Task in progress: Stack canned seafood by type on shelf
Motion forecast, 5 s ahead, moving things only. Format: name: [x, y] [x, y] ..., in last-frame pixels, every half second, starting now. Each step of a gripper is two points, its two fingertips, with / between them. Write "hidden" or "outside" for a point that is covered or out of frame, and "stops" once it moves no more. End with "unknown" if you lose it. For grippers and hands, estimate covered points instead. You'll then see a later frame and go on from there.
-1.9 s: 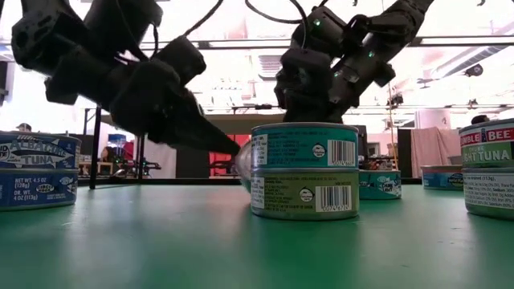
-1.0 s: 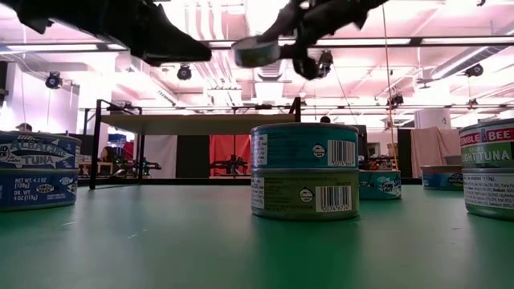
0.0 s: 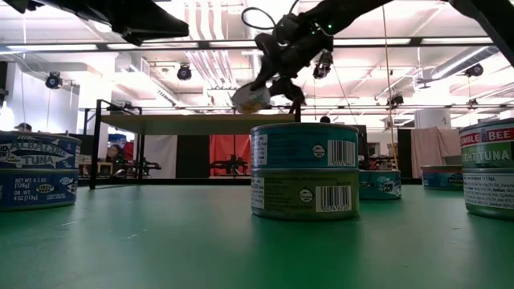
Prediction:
light blue and yellow can: [251, 98] [254, 100] [257, 102] [258, 103] [258, 104] [257, 107] stops
robot's left gripper: [188, 31]/[188, 29] [188, 32]/[188, 29] [188, 31]/[188, 29] [188, 32]/[188, 29] [188, 32]/[188, 29] [188, 32]/[188, 29] [188, 32]/[188, 29] [187, 36]/[187, 32] [191, 48]/[190, 46] [188, 13]/[182, 10] [184, 18]/[178, 17]
robot's right gripper: [252, 90]/[257, 98] [255, 94]/[261, 101] [257, 96]/[262, 103] [257, 97]/[263, 105] [256, 96]/[265, 107] [254, 94]/[266, 109] [252, 85]/[264, 101] [251, 68]/[252, 74] [247, 58]/[247, 59] [263, 77]/[263, 77] [264, 70]/[264, 70]

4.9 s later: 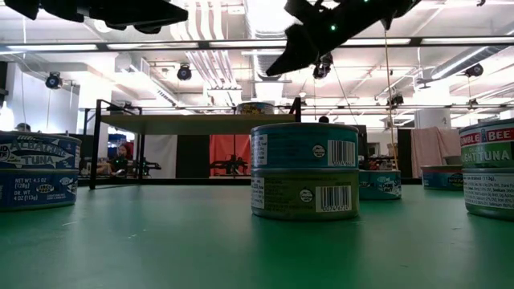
light blue and yellow can: [255, 110] [255, 110] [255, 110] [255, 110] [255, 110] [255, 110] [256, 110] [258, 110] [262, 109] [266, 108] [271, 108]
robot's left gripper: [186, 15]/[180, 13] [183, 44]/[182, 45] [174, 57]/[176, 60] [175, 60]/[173, 61] [162, 60]/[162, 61] [161, 57]/[161, 57] stops
robot's right gripper: [266, 74]/[266, 74] [262, 66]/[262, 66] [270, 87]/[270, 87] [257, 96]/[257, 96] [253, 102]/[253, 102] [253, 105]/[253, 105] [253, 107]/[253, 107] [257, 109]/[257, 109] [259, 109]/[259, 109] [266, 110]/[266, 110] [268, 107]/[268, 107]

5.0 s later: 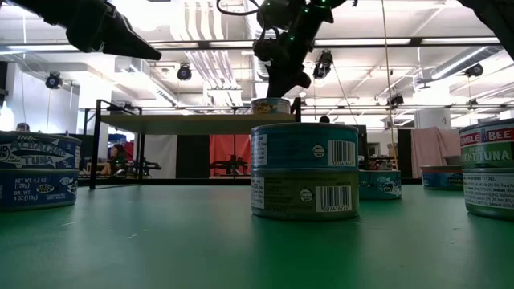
teal skipjack tuna can: [304, 147] [304, 147] [304, 147] [304, 147] [304, 147] [304, 147] [304, 147] [304, 147] [304, 147] [290, 146] [289, 146]
olive green can: [304, 194] [304, 194] [304, 194] [304, 194] [304, 194] [304, 194] [304, 194] [304, 194] [304, 194] [290, 194] [289, 194]
robot's left gripper: [161, 56]/[161, 57] [161, 56]/[161, 57] [162, 55]/[161, 54] [155, 66]/[152, 62] [139, 59]/[133, 56] [152, 60]/[144, 57] [213, 57]/[207, 54] [251, 59]/[253, 48] [258, 73]/[262, 64] [253, 81]/[259, 68] [246, 104]/[259, 86]
robot's right gripper: [268, 107]/[268, 107] [267, 103]/[267, 103] [263, 81]/[263, 81] [258, 53]/[258, 53] [275, 55]/[275, 56] [294, 56]/[294, 56] [383, 83]/[383, 83] [402, 99]/[402, 99] [374, 144]/[374, 144] [358, 157]/[358, 157] [347, 148]/[347, 147]

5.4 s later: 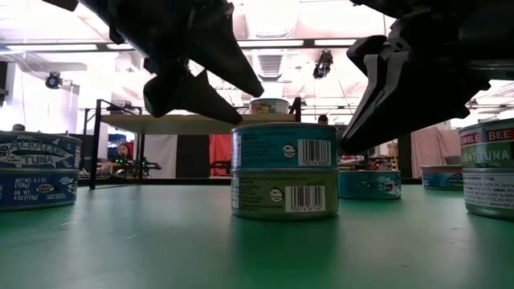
teal skipjack tuna can: [284, 146] [288, 145] [284, 145] [275, 145] [271, 144] [270, 142] [268, 139] [267, 138] [267, 138] [265, 138] [259, 139]
olive green can: [284, 194] [288, 194] [284, 195] [275, 195] [270, 195] [268, 196] [268, 198] [268, 199] [268, 199] [266, 199] [258, 198]
robot's left gripper: [241, 118]/[260, 93] [238, 161]/[262, 138] [260, 141]/[283, 108] [242, 157]/[264, 131] [256, 149]/[278, 120] [270, 131]/[292, 96] [287, 97]/[307, 48] [252, 125]/[267, 90] [198, 116]/[202, 78] [215, 132]/[227, 101] [222, 156]/[238, 123]
robot's right gripper: [349, 148]/[349, 148] [347, 147]/[347, 147] [343, 145]/[343, 145] [340, 148]/[340, 148] [325, 169]/[325, 169] [322, 165]/[322, 165] [314, 157]/[314, 157] [328, 153]/[328, 153] [376, 143]/[375, 142] [346, 147]/[346, 147] [328, 149]/[328, 149]

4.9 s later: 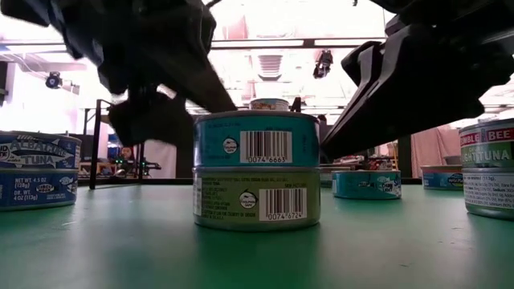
teal skipjack tuna can: [257, 140] [265, 136] [274, 133] [281, 123] [267, 107] [252, 130] [252, 131] [251, 132] stops
olive green can: [257, 198] [262, 199] [266, 199] [267, 199] [267, 199] [251, 203] [251, 203] [251, 203] [251, 203] [248, 202] [248, 201]
robot's left gripper: [219, 152]/[234, 121] [243, 145]/[260, 107] [258, 123]/[275, 77] [260, 104]/[276, 52] [275, 73]/[288, 8] [264, 96]/[278, 41] [243, 62]/[240, 10] [219, 42]/[220, 34] [229, 92]/[235, 52] [220, 119]/[223, 74] [225, 140]/[225, 94]
robot's right gripper: [330, 150]/[330, 150] [325, 147]/[325, 147] [325, 149]/[325, 149] [326, 153]/[326, 153] [317, 150]/[317, 150] [311, 150]/[311, 150] [333, 121]/[333, 121] [401, 110]/[401, 110] [349, 121]/[348, 121] [275, 129]/[275, 129] [276, 151]/[276, 151]

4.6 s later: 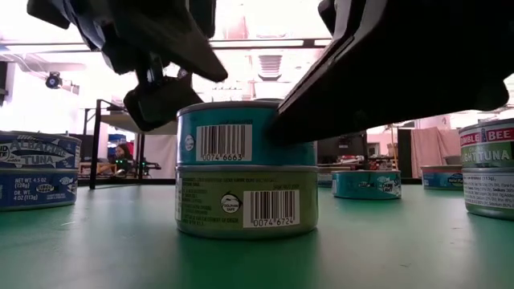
teal skipjack tuna can: [247, 133] [249, 134] [251, 134] [252, 137] [246, 145] [241, 153] [260, 157] [256, 190] stops
olive green can: [247, 201] [248, 200] [250, 199] [247, 197] [226, 193] [206, 189] [190, 185] stops
robot's left gripper: [219, 125]/[221, 82] [224, 142]/[223, 97] [235, 123]/[233, 74] [246, 93]/[239, 36] [254, 55]/outside [248, 66]/outside [245, 81]/[231, 18] [251, 88]/[241, 32] [231, 134]/[220, 104] [236, 120]/[233, 117] [235, 167]/[235, 167]
robot's right gripper: [275, 133]/[275, 133] [275, 157]/[275, 157] [268, 161]/[268, 161] [270, 163]/[270, 163] [279, 172]/[279, 172] [261, 154]/[261, 154] [259, 150]/[259, 149] [260, 150]/[260, 150] [283, 135]/[284, 135] [320, 92]/[320, 92] [296, 122]/[301, 131]

